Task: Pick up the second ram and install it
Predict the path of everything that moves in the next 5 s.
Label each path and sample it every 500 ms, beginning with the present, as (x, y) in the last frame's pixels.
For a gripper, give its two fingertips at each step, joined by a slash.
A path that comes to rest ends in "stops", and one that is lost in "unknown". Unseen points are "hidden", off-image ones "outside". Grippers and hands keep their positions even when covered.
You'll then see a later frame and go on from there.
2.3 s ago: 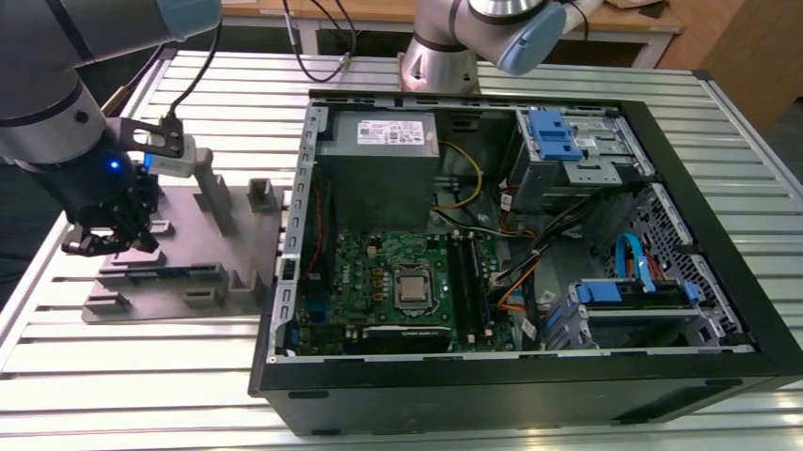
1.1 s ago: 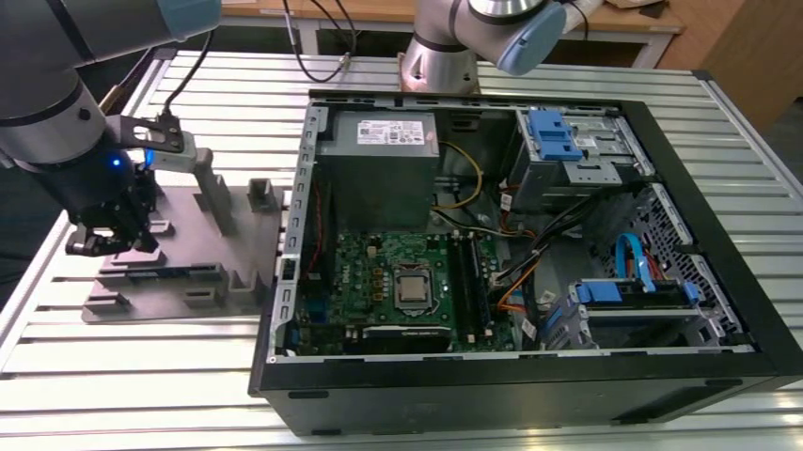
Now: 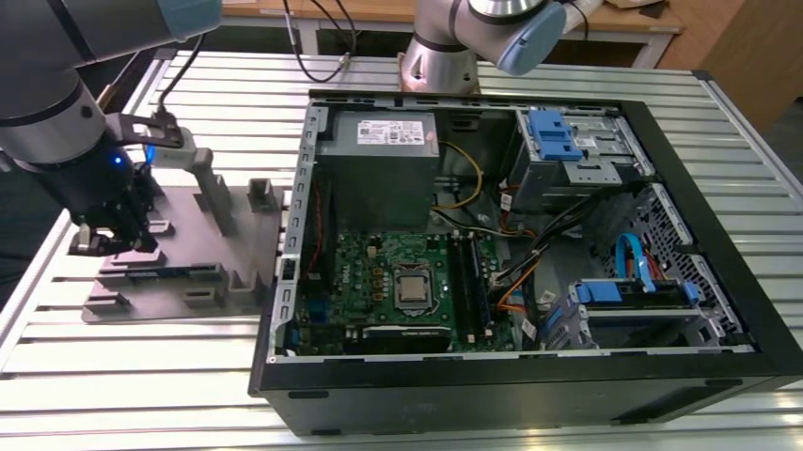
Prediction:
gripper: (146, 249)/(146, 249) (146, 249)/(146, 249) (146, 249)/(146, 249) (147, 246)/(144, 253) (149, 242)/(143, 256) (146, 249)/(140, 263) (146, 259)/(140, 273) (150, 263)/(144, 277) (156, 266)/(151, 281) stops

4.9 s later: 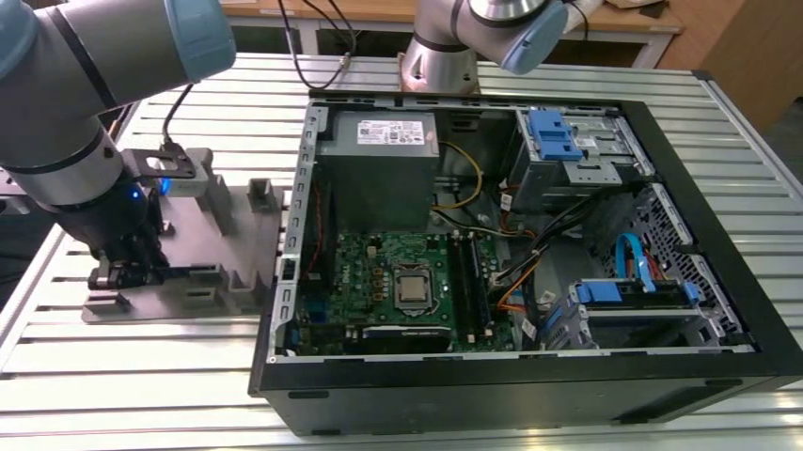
RAM stick: (158, 273) (157, 274) (156, 274) (155, 273) (154, 272) (153, 270) (151, 269) (149, 266) (147, 262) (145, 259) (143, 256)
gripper: (159, 269)/(154, 283) (157, 274)/(156, 278) (157, 275)/(156, 277) (157, 275)/(156, 277) (157, 274)/(156, 277) (155, 272)/(154, 275) (152, 269)/(151, 272) (150, 265)/(149, 268) (147, 262)/(146, 265) (144, 258)/(143, 261) (141, 255)/(140, 258)

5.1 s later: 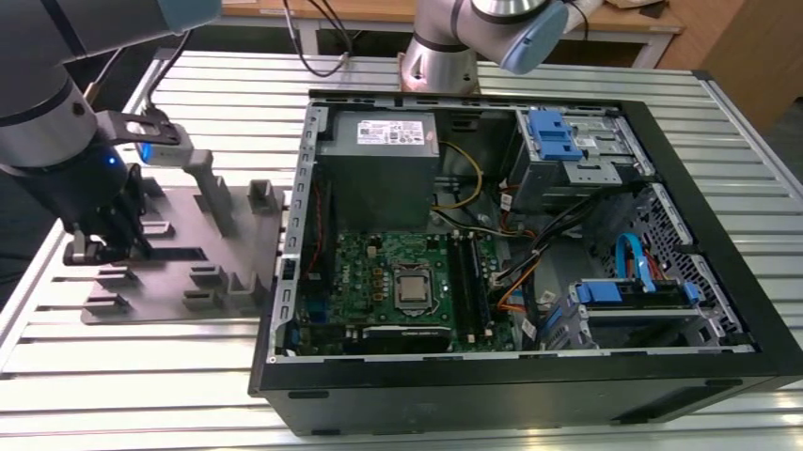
RAM stick: (143, 256) (140, 251) (136, 247) (133, 243) (130, 238) (127, 234) (124, 229) (120, 224) (117, 220) (114, 216) (109, 210)
gripper: (141, 254)/(140, 257) (138, 250)/(137, 253) (135, 247)/(134, 249) (131, 242)/(130, 245) (128, 237)/(126, 240) (124, 233)/(122, 235) (119, 227)/(118, 230) (116, 222)/(114, 225) (112, 217)/(111, 220) (108, 213)/(107, 216) (105, 208)/(103, 211)

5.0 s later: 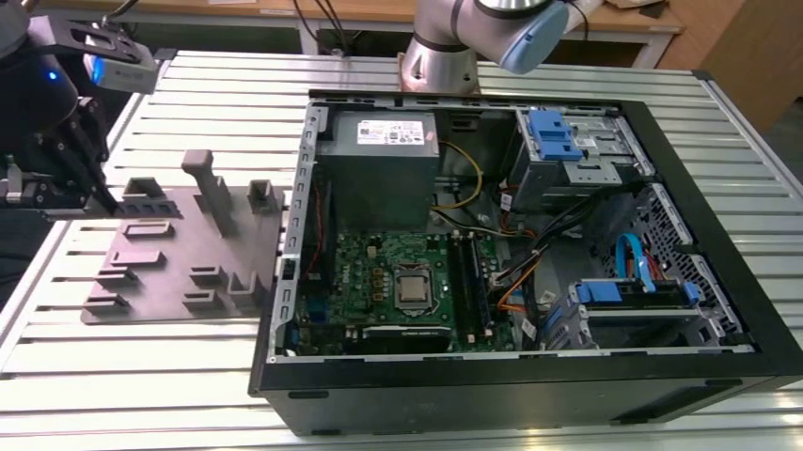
RAM stick: (109, 210) (104, 205) (100, 200) (95, 195) (91, 190) (86, 185) (81, 178) (75, 172) (69, 167) (62, 157) (61, 152)
gripper: (105, 208)/(103, 211) (101, 203)/(99, 206) (96, 198)/(95, 201) (92, 192)/(91, 195) (88, 187)/(87, 190) (84, 181)/(82, 185) (79, 176)/(77, 179) (74, 169)/(73, 173) (69, 162)/(67, 165) (61, 152)/(59, 156) (59, 149)/(57, 152)

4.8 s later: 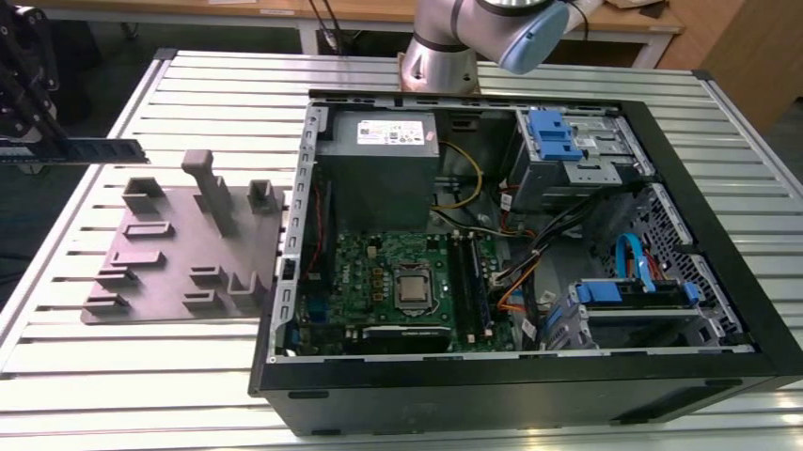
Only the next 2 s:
RAM stick: (58, 152) (67, 152) (76, 152) (85, 152) (94, 152)
gripper: (58, 149)/(56, 152) (58, 149)/(56, 152) (59, 149)/(57, 152) (75, 149)/(73, 152) (96, 149)/(94, 152)

